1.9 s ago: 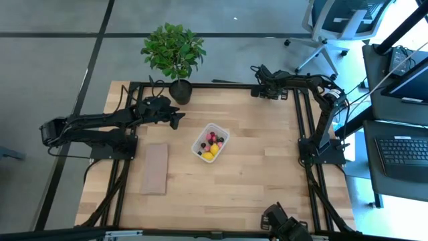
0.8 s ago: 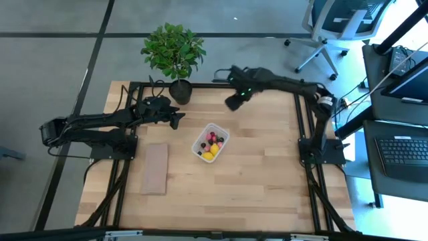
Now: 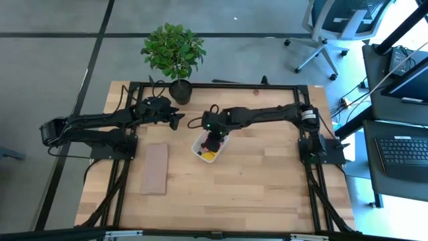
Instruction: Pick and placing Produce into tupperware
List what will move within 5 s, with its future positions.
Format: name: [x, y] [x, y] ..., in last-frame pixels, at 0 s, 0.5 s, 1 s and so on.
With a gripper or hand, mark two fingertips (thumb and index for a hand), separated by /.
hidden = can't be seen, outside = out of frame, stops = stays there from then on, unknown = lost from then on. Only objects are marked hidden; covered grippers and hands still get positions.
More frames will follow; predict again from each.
human hand: outside outside outside outside outside outside outside [256, 218]/[272, 214] [261, 222]/[276, 214] [261, 228]/[275, 219] [260, 228]/[274, 219]
robot's right gripper: [210, 137]/[212, 134] [211, 139]/[213, 134] [210, 141]/[214, 134] [209, 141]/[213, 133] [205, 145]/[211, 135] [225, 116]/[233, 105] [246, 80]/[259, 76] [246, 73]/[259, 71] [253, 85]/[265, 82] [255, 95]/[267, 91] [254, 99]/[265, 94]

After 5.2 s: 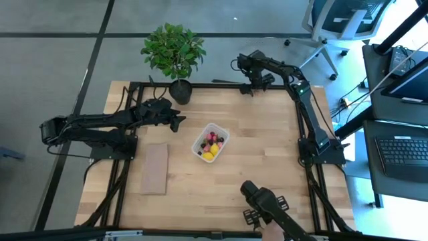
human hand: [259, 228]/[274, 219] [260, 228]/[274, 222] [260, 229]/[275, 224] [261, 230]/[275, 226] [259, 230]/[275, 227] [259, 230]/[274, 227] [262, 230]/[274, 227] [266, 230]/[275, 228] outside outside outside
robot's right gripper: [252, 96]/[263, 92] [250, 91]/[261, 86] [251, 90]/[263, 88] [251, 86]/[263, 85] [251, 91]/[263, 90] [251, 93]/[262, 92] [253, 93]/[261, 92] [255, 93]/[259, 93] [252, 96]/[255, 95] [224, 111]/[226, 109] [212, 137]/[213, 133]

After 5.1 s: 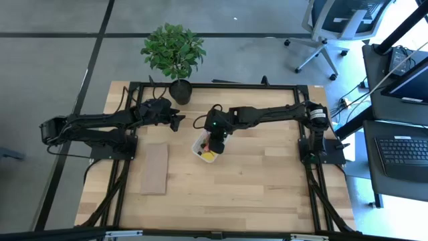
robot's left gripper: [180, 111]/[185, 116] [180, 111]/[185, 116] [180, 111]/[185, 116] [178, 103]/[182, 109] [151, 97]/[156, 104] [152, 99]/[157, 105] [160, 104]/[164, 109] stops
robot's right gripper: [209, 139]/[210, 135] [208, 144]/[209, 139] [210, 150]/[211, 142] [219, 117]/[221, 106] [255, 111]/[258, 100] [276, 112]/[279, 102] [279, 116]/[281, 106] [272, 120]/[274, 111] [268, 125]/[270, 117] [268, 126]/[270, 118] [268, 131]/[268, 123]

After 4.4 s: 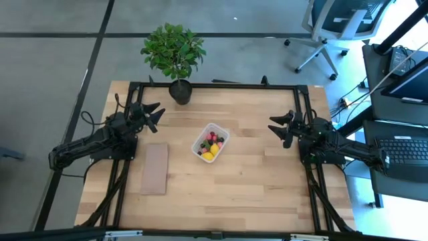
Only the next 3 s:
human hand: outside outside outside [419, 232]/[417, 220] [407, 206]/[408, 197] [395, 185]/[399, 179] [393, 185]/[397, 179]

